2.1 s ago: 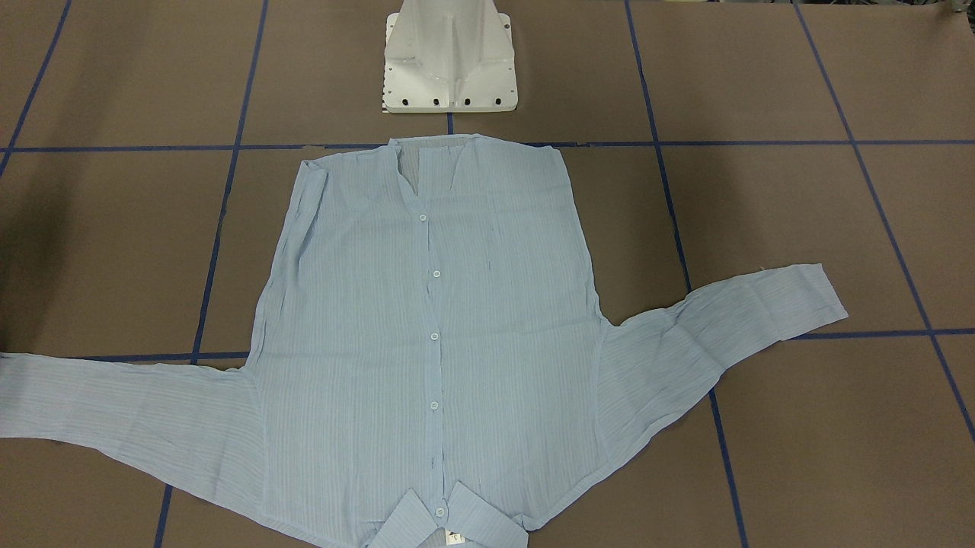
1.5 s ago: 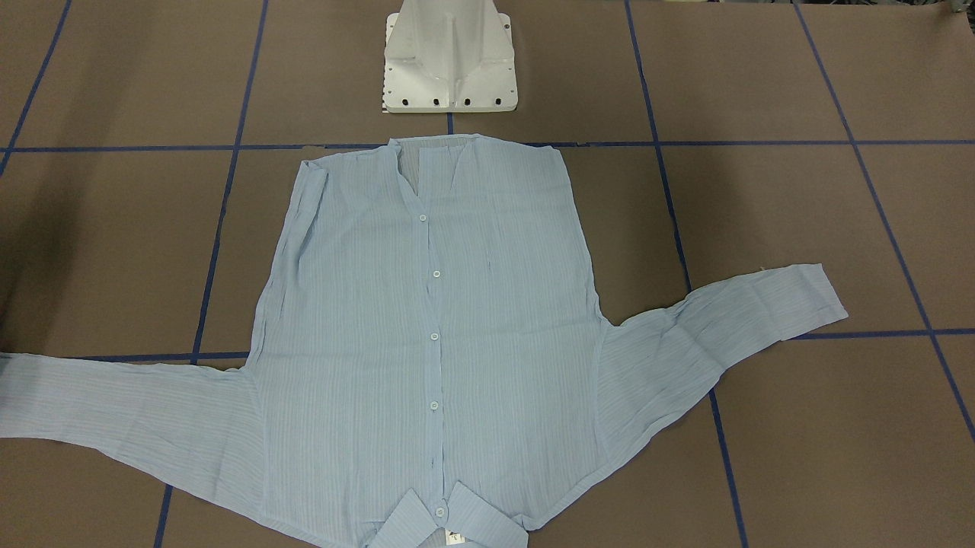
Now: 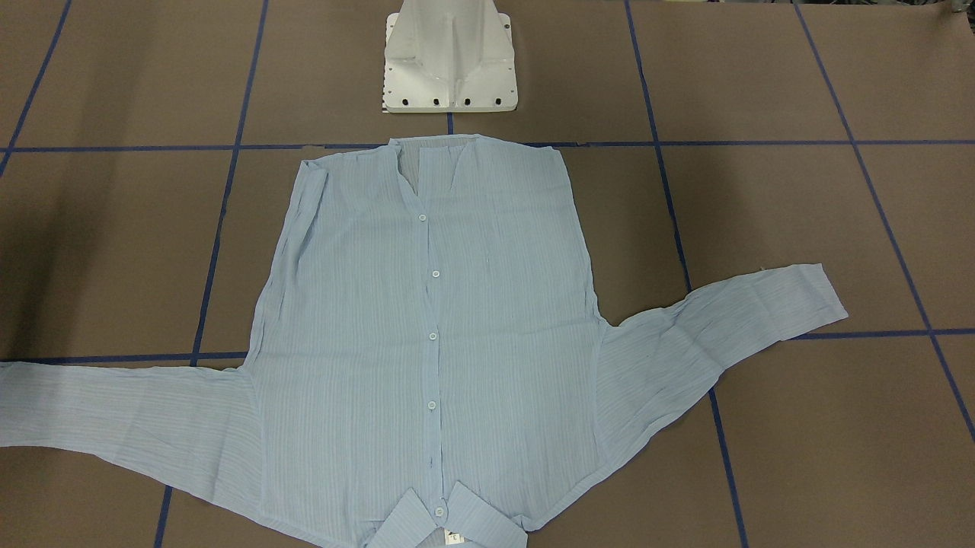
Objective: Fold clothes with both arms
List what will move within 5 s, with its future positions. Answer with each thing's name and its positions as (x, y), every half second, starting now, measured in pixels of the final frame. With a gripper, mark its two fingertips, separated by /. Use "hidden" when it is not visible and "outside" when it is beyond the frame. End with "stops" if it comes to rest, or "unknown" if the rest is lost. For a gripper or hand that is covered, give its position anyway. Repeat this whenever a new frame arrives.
light blue button-up shirt: (422, 361) (422, 361) (422, 361) (422, 361) (422, 361) (422, 361) (422, 361) (423, 361) (429, 359) (441, 356) (453, 352)
robot's right gripper: outside outside outside outside outside outside outside outside (60, 385)/(59, 386) (268, 354)/(267, 354) (391, 354)/(390, 354)

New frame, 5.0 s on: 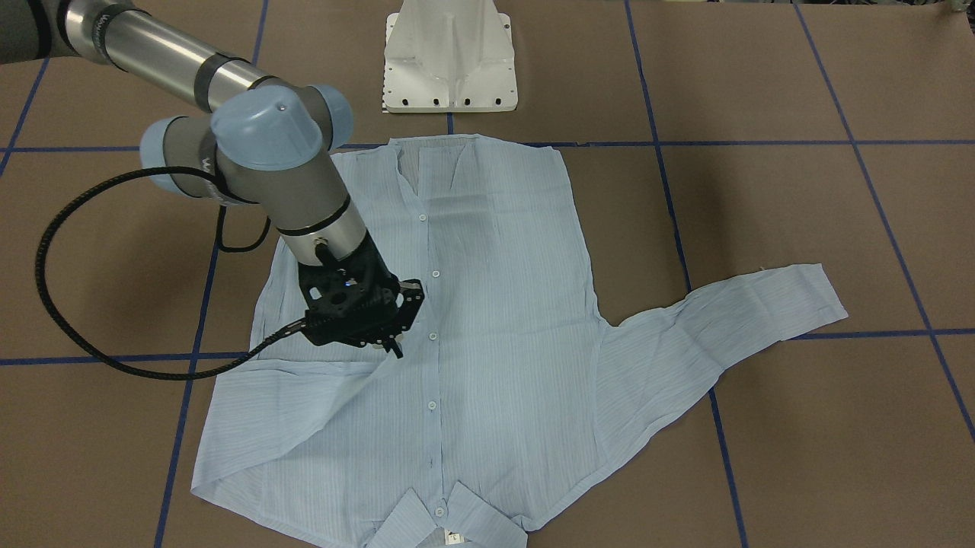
robot's left gripper: outside outside outside outside outside outside/(973, 273) (901, 292)/(853, 290) (870, 284)/(825, 287) (846, 282)/(804, 285) stops
robot's right gripper: (399, 356)/(398, 356) (469, 387)/(469, 387) (517, 381)/(517, 381) (535, 375)/(534, 375) (557, 364)/(520, 379) (559, 345)/(498, 361) (464, 303)/(396, 310) (372, 276)/(304, 282) (362, 272)/(294, 279) stops

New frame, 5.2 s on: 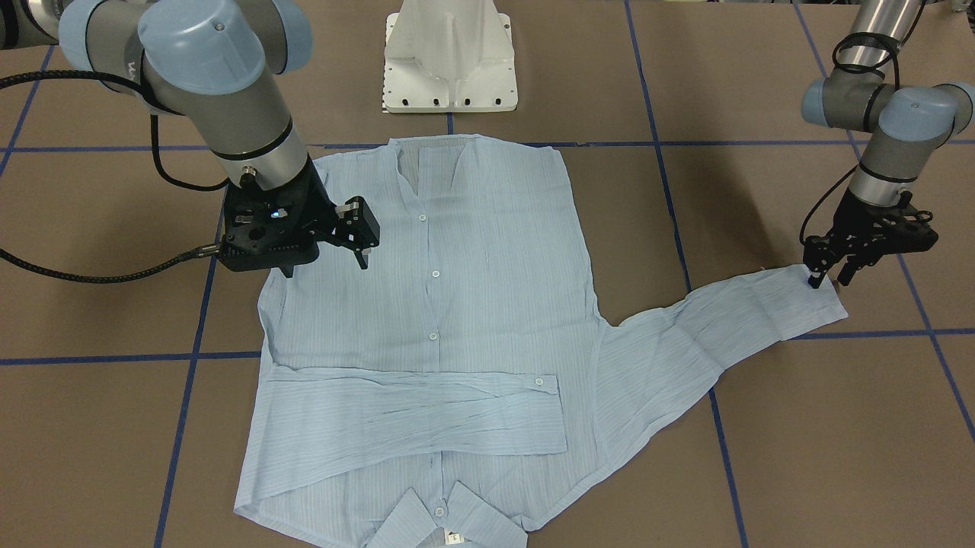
light blue button-up shirt: (462, 350) (462, 350) (461, 350) (458, 350) (452, 351) (444, 351) (438, 351) stops
robot's left gripper: (841, 284)/(810, 286) (828, 286)/(818, 287) (820, 285)/(820, 285) (793, 271)/(792, 271) (737, 282)/(737, 282) (586, 320)/(586, 321) (440, 330)/(440, 330) (409, 327)/(408, 327) (347, 321)/(346, 322) (350, 287)/(318, 298) (422, 256)/(375, 265)
robot's right gripper: (363, 265)/(295, 274) (360, 265)/(292, 273) (355, 267)/(287, 274) (308, 269)/(238, 276) (189, 266)/(114, 275) (98, 238)/(22, 249) (78, 230)/(5, 241) (76, 232)/(4, 243) (78, 234)/(7, 244) (83, 242)/(13, 255) (117, 239)/(52, 254)

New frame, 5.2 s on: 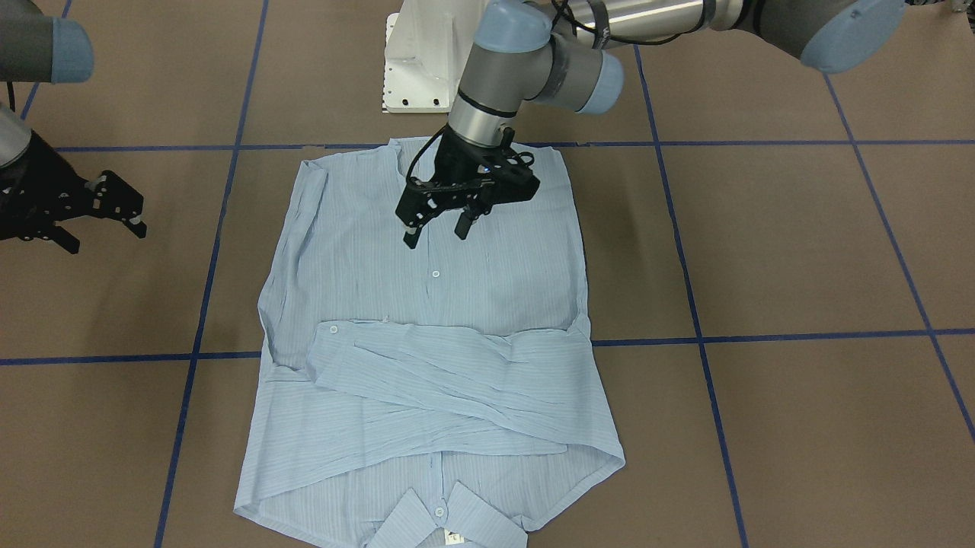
robot's left gripper: (459, 238)/(412, 245) (537, 181)/(489, 181) (552, 162)/(503, 163) (550, 161)/(501, 162) (550, 161)/(500, 162) (551, 162)/(501, 163) (553, 164)/(503, 164) (554, 164)/(504, 165) (555, 161)/(506, 163) (564, 145)/(519, 151) (566, 141)/(526, 150)
robot's right gripper: (146, 235)/(84, 249) (240, 197)/(185, 207) (304, 171)/(253, 177) (326, 166)/(278, 171) (330, 176)/(286, 179) (326, 178)/(295, 180) (320, 179)/(303, 181) (311, 181)/(310, 181) (312, 172)/(311, 172) stops

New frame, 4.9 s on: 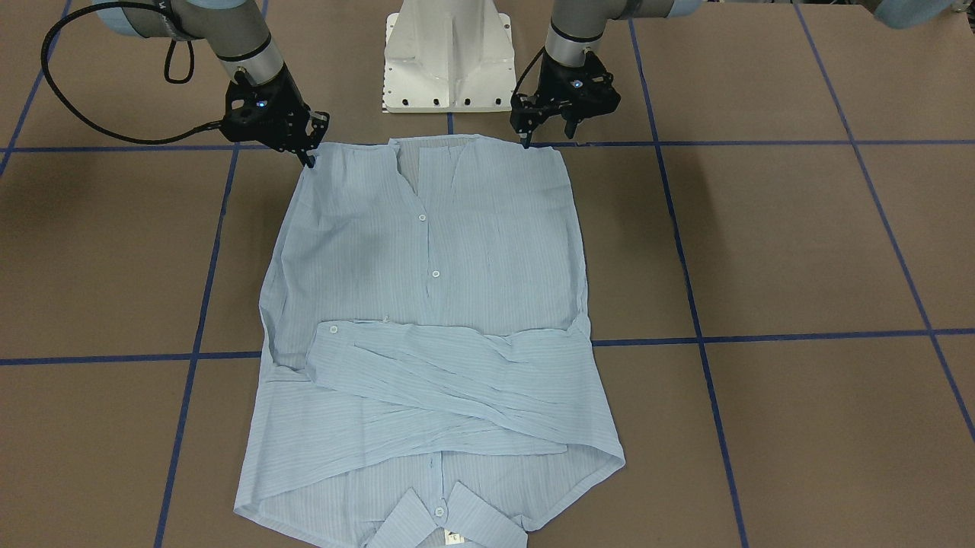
robot's left gripper: (566, 138)/(524, 146) (567, 150)/(531, 159) (569, 158)/(538, 167) (569, 160)/(541, 169) (566, 160)/(543, 167) (558, 160)/(546, 163) (548, 156)/(547, 156) (549, 150)/(549, 150) (564, 152)/(563, 152) stops
robot's right gripper: (312, 166)/(311, 166) (314, 165)/(313, 165) (313, 166)/(313, 166) (310, 167)/(310, 167) (306, 168)/(306, 168) (304, 166)/(303, 166) (301, 166)/(300, 166) (296, 165)/(295, 165) (275, 169)/(274, 169) (262, 173)/(261, 173) (255, 184)/(254, 184)

